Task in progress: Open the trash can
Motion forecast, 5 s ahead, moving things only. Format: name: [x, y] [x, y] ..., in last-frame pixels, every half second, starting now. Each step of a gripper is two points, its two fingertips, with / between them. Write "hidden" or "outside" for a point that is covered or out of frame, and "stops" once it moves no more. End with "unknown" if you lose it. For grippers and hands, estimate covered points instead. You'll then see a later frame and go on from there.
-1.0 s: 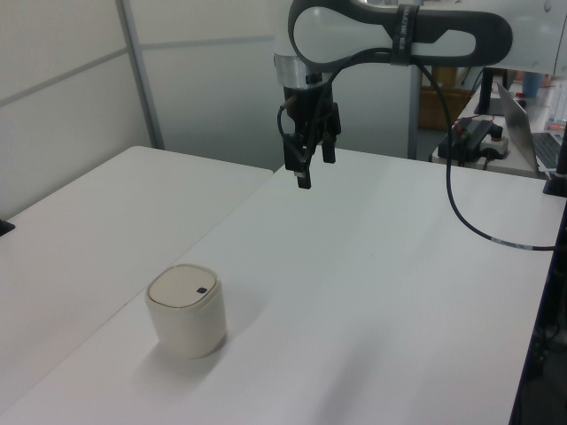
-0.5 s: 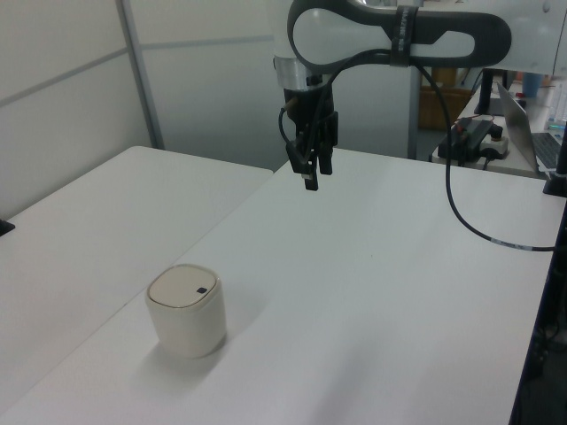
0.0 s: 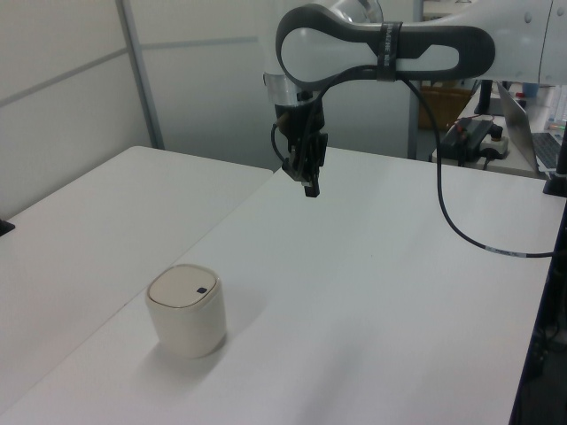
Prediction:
cream trash can lid: [182, 286] [182, 286] [182, 286] [182, 286] [180, 284] [168, 259] [158, 259] stops
gripper: [313, 195]/[312, 196] [264, 228]/[264, 228] [219, 259]/[219, 260] [193, 290]/[193, 290] [192, 291]/[192, 291] [185, 250]/[185, 250] [237, 193]/[237, 194] [294, 170]/[294, 170] [304, 166]/[292, 177] [310, 156]/[285, 179] [310, 157]/[285, 180]

